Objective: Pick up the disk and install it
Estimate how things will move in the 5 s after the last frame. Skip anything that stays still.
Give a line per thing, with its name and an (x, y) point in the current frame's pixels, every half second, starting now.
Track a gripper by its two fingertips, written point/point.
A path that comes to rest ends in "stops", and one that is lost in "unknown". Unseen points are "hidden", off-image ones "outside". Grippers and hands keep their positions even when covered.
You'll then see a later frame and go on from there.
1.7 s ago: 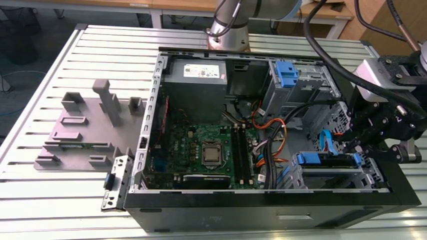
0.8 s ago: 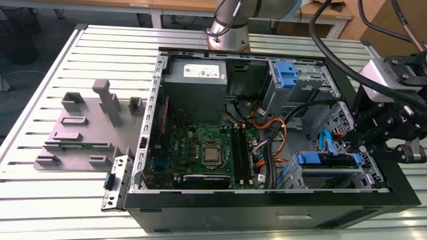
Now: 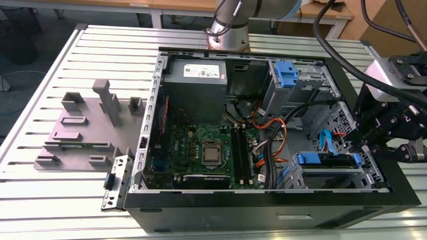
gripper: (353, 140)/(357, 151) (353, 140)/(358, 150) (354, 139)/(359, 149) (354, 138)/(359, 148) (355, 137)/(359, 147) (359, 136)/(363, 147) (362, 137)/(366, 147) (360, 138)/(365, 148) (360, 139)/(364, 149) (360, 139)/(364, 149) (361, 142)/(363, 145)

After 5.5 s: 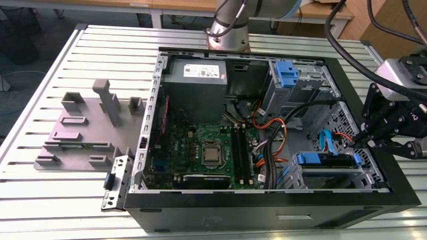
orange and red power cable with black connector: (345, 137) (344, 137) (343, 138) (342, 140) (342, 142) stops
gripper: (361, 142)/(363, 145) (360, 142)/(361, 145) (356, 142)/(357, 146) (356, 145)/(357, 149) (357, 149)/(358, 152) (355, 149)/(356, 153) (354, 151)/(356, 154) (353, 152)/(355, 156) (353, 153)/(355, 156) (353, 153)/(354, 156) (352, 149)/(356, 160)

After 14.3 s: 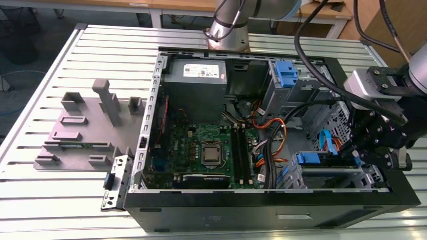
gripper: (348, 152)/(349, 156) (348, 153)/(349, 156) (347, 153)/(348, 156) (346, 154)/(348, 157) (346, 154)/(347, 157) (346, 154)/(347, 158) (345, 153)/(348, 160) (348, 150)/(350, 157) (353, 145)/(356, 152) stops

